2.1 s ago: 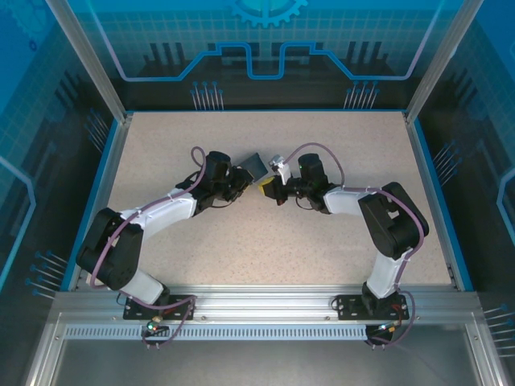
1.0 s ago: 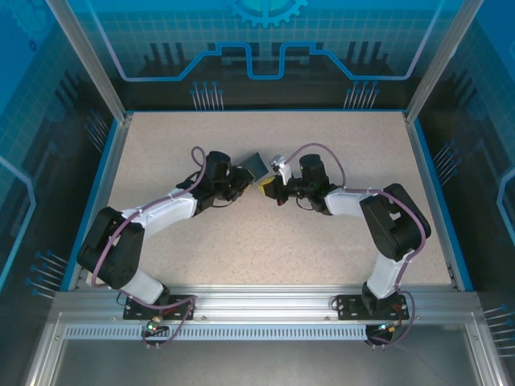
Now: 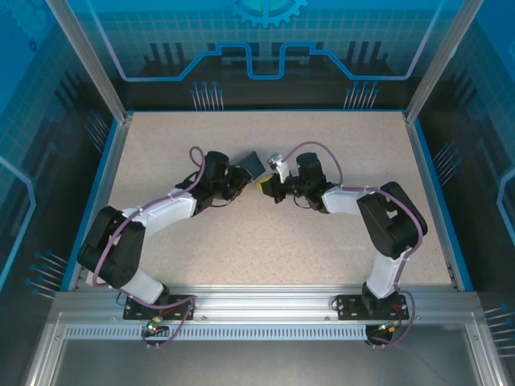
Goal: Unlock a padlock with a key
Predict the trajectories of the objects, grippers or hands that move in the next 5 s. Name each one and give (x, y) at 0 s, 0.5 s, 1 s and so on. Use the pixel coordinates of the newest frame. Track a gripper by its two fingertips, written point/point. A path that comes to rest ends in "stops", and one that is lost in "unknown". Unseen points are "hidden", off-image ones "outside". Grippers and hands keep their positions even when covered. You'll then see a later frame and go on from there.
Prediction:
small silver keys on a ring: (256, 184) (256, 185) (256, 186) (256, 187) (256, 188) (256, 188) (255, 188) (256, 187) (259, 190) (263, 196) (261, 195)
robot's right gripper: (258, 183)/(258, 183) (257, 183)/(257, 183) (257, 184)/(257, 184) (258, 186)/(258, 186) (258, 188)/(258, 188) (257, 188)/(257, 188) (257, 188)/(257, 188) (258, 186)/(258, 186) (262, 188)/(262, 188) (265, 196)/(265, 196) (263, 196)/(263, 196)

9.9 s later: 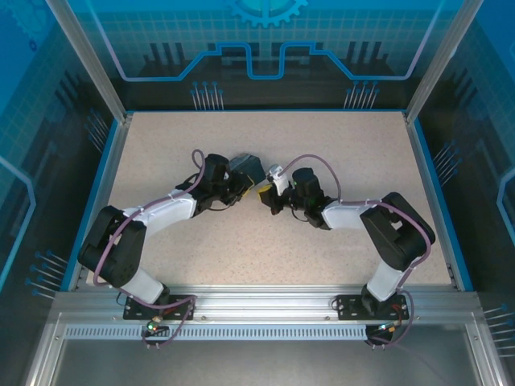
small silver keys on a ring: (257, 192) (257, 191) (262, 196) (264, 194) (264, 192) (262, 188) (259, 186) (256, 184) (251, 181) stops
robot's right gripper: (258, 191)/(258, 191) (258, 191)/(258, 191) (262, 195)/(262, 195) (272, 193)/(272, 193) (268, 190)/(268, 190) (265, 188)/(265, 188) (264, 184)/(264, 184) (260, 184)/(260, 184) (256, 180)/(256, 180) stops

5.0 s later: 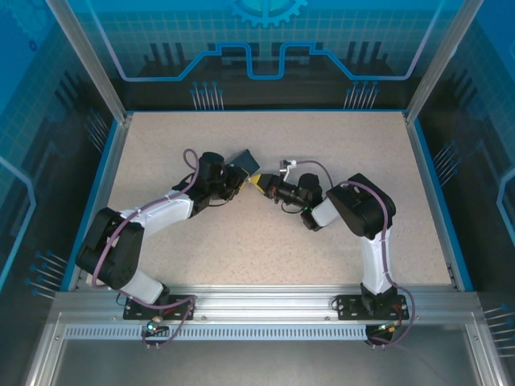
small blue padlock: (244, 179) (248, 184) (250, 188) (250, 191) (250, 194) (249, 194) (249, 194) (249, 194) hidden hidden hidden
small silver keys on a ring: (249, 179) (254, 186) (257, 191) (257, 194) (257, 197) (257, 198) (257, 198) hidden hidden hidden hidden
robot's left gripper: (244, 178)/(246, 175) (247, 183)/(249, 180) (249, 189)/(251, 186) (248, 198)/(250, 195) (249, 199)/(255, 192) (238, 194)/(247, 186) (212, 166)/(220, 158) (224, 172)/(231, 165) (228, 169)/(235, 162) stops
robot's right gripper: (252, 179)/(252, 179) (254, 184)/(255, 187) (270, 194)/(276, 198) (273, 191)/(281, 193) (272, 196)/(282, 197) (266, 205)/(279, 199) (251, 217)/(262, 201) (241, 207)/(253, 191) (242, 199)/(252, 188) (251, 193)/(256, 189) (256, 193)/(259, 190)

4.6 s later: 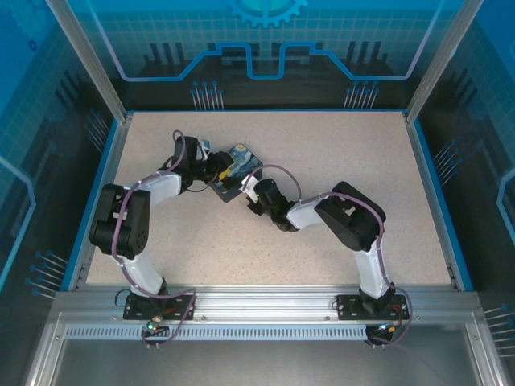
blue Starry Night patterned tin box: (235, 173) (239, 175) (242, 176) (242, 178) (242, 179) (242, 179) (244, 179) (250, 180) stops
small blue padlock: hidden hidden (256, 196) (254, 198) hidden hidden hidden hidden (262, 204) hidden hidden
small silver keys on a ring: hidden hidden (254, 202) (255, 203) hidden hidden hidden hidden (265, 213) hidden hidden
robot's right gripper: (252, 192)/(256, 189) (256, 194)/(259, 191) (255, 202)/(257, 200) (258, 204)/(265, 199) (245, 212)/(257, 201) (246, 206)/(256, 196) (253, 203)/(257, 199) (261, 206)/(264, 203) (266, 207)/(273, 203) (252, 208)/(265, 199) (259, 211)/(271, 203)

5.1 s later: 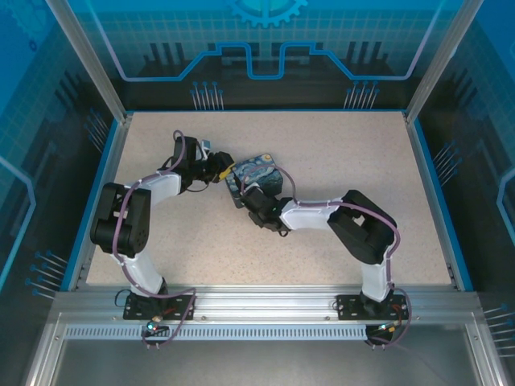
small blue padlock: hidden hidden (270, 192) (268, 193) (266, 194) (260, 203) stops
small silver keys on a ring: hidden hidden (274, 198) hidden hidden (253, 214) stops
robot's left gripper: (228, 168)/(234, 161) (228, 167)/(234, 161) (228, 167)/(234, 161) (228, 167)/(234, 161) (228, 168)/(234, 161) (228, 167)/(234, 160) (228, 167)/(234, 160) (233, 167)/(239, 161) (228, 166)/(235, 158) (221, 185)/(231, 183) (223, 193)/(236, 192)
robot's right gripper: (259, 210)/(270, 203) (266, 209)/(266, 208) (278, 211)/(278, 210) (269, 202)/(278, 194) (260, 197)/(269, 189) (258, 212)/(264, 205) (266, 213)/(274, 205) (262, 198)/(274, 195) (264, 204)/(278, 202) (274, 195)/(288, 195) (278, 201)/(291, 202)

